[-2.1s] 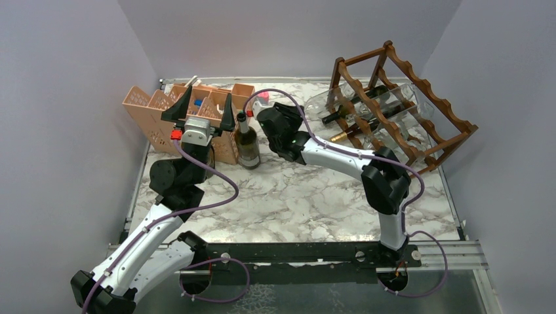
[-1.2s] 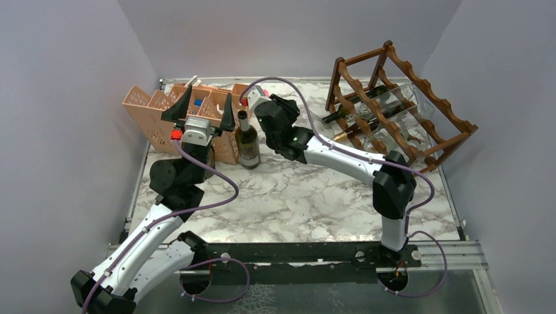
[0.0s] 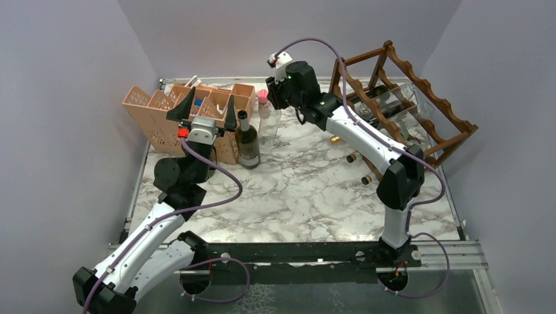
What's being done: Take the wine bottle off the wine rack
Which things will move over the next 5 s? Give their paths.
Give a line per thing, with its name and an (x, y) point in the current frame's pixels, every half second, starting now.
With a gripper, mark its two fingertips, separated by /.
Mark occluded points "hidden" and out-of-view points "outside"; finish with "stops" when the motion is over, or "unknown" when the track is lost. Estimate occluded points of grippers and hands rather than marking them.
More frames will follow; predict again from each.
clear glass bottle: (270, 121) (261, 120) (256, 121) stops
robot's right gripper: (269, 96)/(275, 92) (256, 96)/(262, 92) (247, 99)/(253, 95) (244, 93)/(261, 81) (300, 96)/(327, 81) (323, 137)/(336, 121) (344, 132)/(356, 116) (347, 120)/(354, 105) (352, 118)/(357, 105) (353, 119)/(357, 109) (352, 117)/(356, 110)

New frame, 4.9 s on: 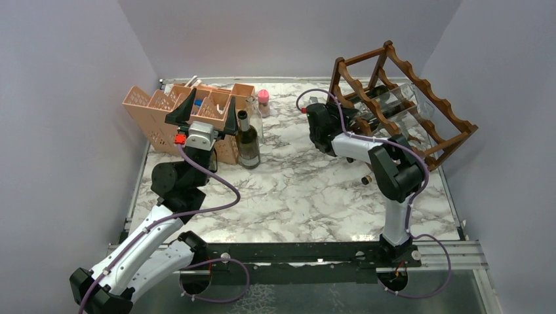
clear glass bottle: (384, 103) (379, 104) (362, 107) (354, 112) (345, 116) (337, 119) hidden (298, 122) (283, 127) (277, 120) (275, 119)
robot's right gripper: (353, 117)/(357, 110) (350, 119)/(353, 112) (341, 122)/(344, 117) (337, 126)/(341, 121) (336, 123)/(341, 118) (328, 113)/(335, 108) (313, 107)/(320, 102) (284, 112)/(290, 107) (278, 111)/(284, 107) (273, 101)/(279, 98) (269, 100)/(278, 94)

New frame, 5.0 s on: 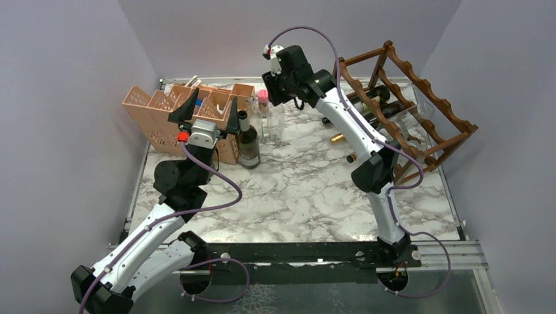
robot's left gripper: (199, 87)/(236, 96) (199, 87)/(236, 96) (200, 87)/(236, 96) (201, 87)/(237, 96) (203, 87)/(239, 96) (209, 90)/(244, 100) stops
robot's right gripper: (269, 100)/(278, 95) (273, 92)/(293, 81) (313, 115)/(339, 103) (347, 131)/(375, 131) (350, 142)/(374, 132) (364, 142)/(378, 129) (365, 140)/(375, 129) stops

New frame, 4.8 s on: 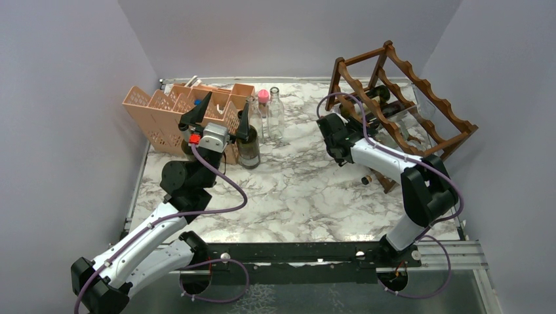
clear glass bottle: (403, 122) (401, 123) (400, 123) (400, 123) (400, 123) (398, 124) (388, 127) (374, 136) (359, 147) (347, 144) (301, 162)
robot's right gripper: (370, 138)/(376, 131) (362, 141)/(366, 134) (358, 147)/(366, 134) (364, 145)/(374, 130) (369, 141)/(379, 127) (369, 139)/(374, 131) (362, 141)/(367, 135) (349, 147)/(353, 142) (339, 157)/(344, 151) (335, 142)/(343, 137) (293, 151)/(300, 145)

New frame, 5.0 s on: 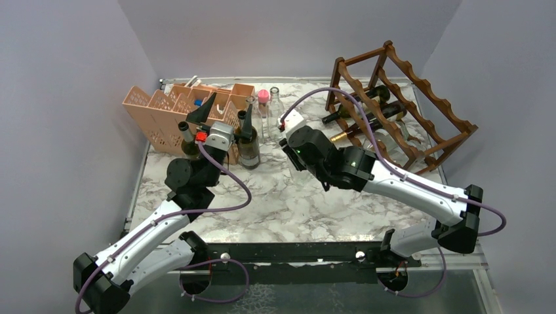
clear glass bottle: (301, 162) (282, 148) (274, 137) (269, 132) stops
robot's right gripper: (292, 151)/(299, 145) (277, 126)/(284, 122) (269, 120)/(276, 116) (264, 116)/(271, 112) (263, 113)/(282, 101) (309, 134)/(332, 122) (333, 143)/(356, 133) (326, 140)/(348, 132) (310, 123)/(332, 123) (313, 132)/(332, 120) (321, 131)/(330, 112)

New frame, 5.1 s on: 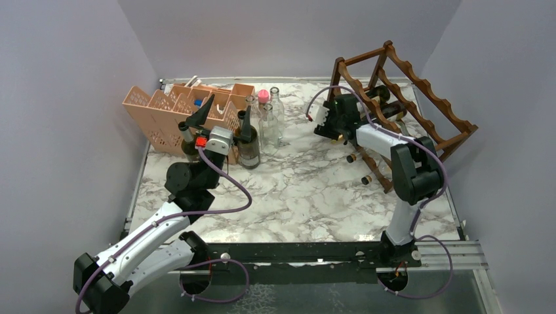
green wine bottle with label: (360, 103) (360, 103) (360, 103) (360, 103) (352, 108) (336, 116) (323, 126) (311, 143) (304, 160) (300, 174) (275, 165)
robot's right gripper: (328, 129)/(333, 113) (328, 123)/(331, 109) (329, 120)/(329, 109) (327, 123)/(326, 115) (322, 129)/(321, 122) (309, 137)/(308, 131) (298, 149)/(297, 142) (290, 164)/(289, 157) (284, 166)/(284, 157) (273, 159)/(274, 152) (263, 142)/(265, 135)

